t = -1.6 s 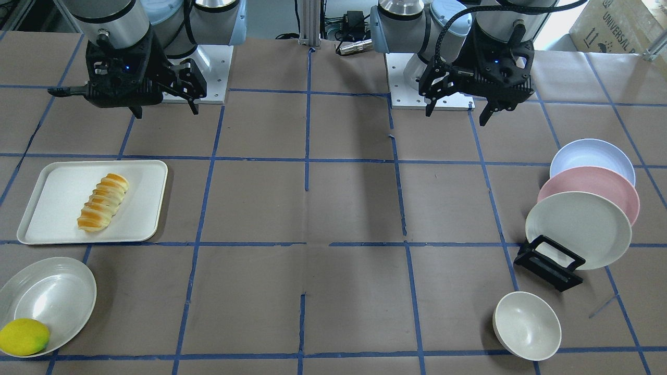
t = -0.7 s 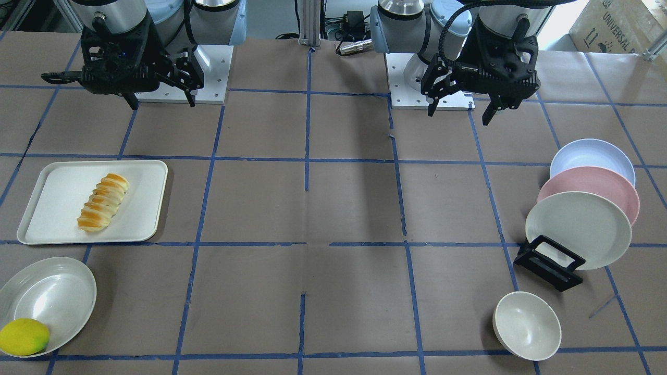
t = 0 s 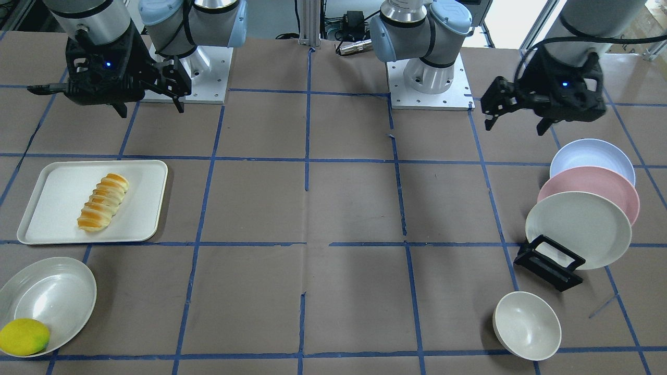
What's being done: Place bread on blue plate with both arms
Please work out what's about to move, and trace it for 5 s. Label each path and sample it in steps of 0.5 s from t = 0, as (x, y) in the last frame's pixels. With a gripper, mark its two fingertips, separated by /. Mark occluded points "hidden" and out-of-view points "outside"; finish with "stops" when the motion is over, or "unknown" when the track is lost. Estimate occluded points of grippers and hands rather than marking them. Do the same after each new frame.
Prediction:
blue plate: (592, 173) (592, 173) (592, 173) (592, 173) (592, 173) (592, 173) (592, 173) (593, 172) (595, 170) (596, 151) (597, 127)
robot's left gripper: (536, 132)/(489, 128) (616, 123)/(581, 126) (653, 113)/(626, 113) (661, 134)/(639, 133) (661, 167)/(645, 166) (644, 184)/(630, 183) (625, 190)/(611, 189) (617, 190)/(610, 190) (621, 188)/(619, 187) (627, 167)/(626, 167) (633, 135)/(632, 134)
robot's right gripper: (179, 111)/(127, 115) (133, 142)/(85, 142) (139, 170)/(95, 169) (131, 181)/(92, 178) (109, 209)/(70, 203) (126, 210)/(90, 203) (121, 207)/(83, 200) (116, 203)/(78, 196) (124, 203)/(88, 197) (124, 207)/(90, 201) (108, 207)/(100, 206)

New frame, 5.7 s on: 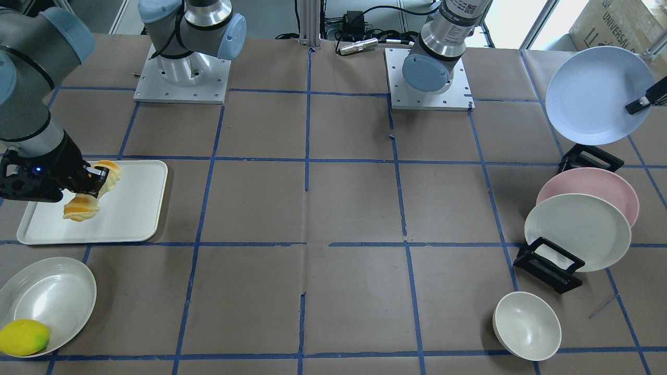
striped bread loaf: (92, 191) (111, 161) (133, 142) (157, 151) (182, 159) (204, 173) (231, 197) (264, 229) (287, 250) (296, 253) (304, 257)
blue plate: (599, 95) (531, 137) (463, 176) (393, 207) (323, 237) (298, 254) (295, 259) stops
robot's left gripper: (627, 112)/(626, 112) (586, 146)/(585, 146) (483, 201)/(481, 201) (392, 249)/(390, 250) (353, 245)/(351, 247) (361, 225)/(345, 235) (407, 235)/(388, 243) (448, 233)/(424, 242) (499, 213)/(468, 224) (533, 188)/(498, 203) (523, 160)/(485, 179)
robot's right gripper: (95, 198)/(90, 197) (115, 165)/(109, 165) (136, 142)/(129, 143) (161, 139)/(155, 139) (181, 159)/(176, 159) (204, 176)/(199, 177) (240, 195)/(235, 196) (266, 224)/(261, 225) (290, 253)/(285, 254) (300, 258)/(295, 259) (305, 254)/(292, 257)

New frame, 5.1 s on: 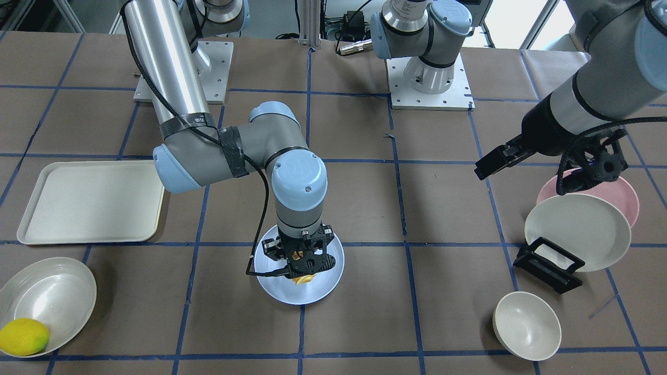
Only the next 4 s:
robot's left gripper: (518, 157)/(480, 176) (498, 154)/(460, 173) (483, 145)/(447, 163) (477, 156)/(440, 174) (476, 157)/(439, 175) (473, 158)/(434, 171) (468, 162)/(430, 174) stops
robot's right gripper: (307, 253)/(290, 257) (316, 249)/(278, 259) (279, 250)/(233, 257) (211, 203)/(157, 205) (178, 141)/(124, 137) (170, 124)/(117, 119) stops

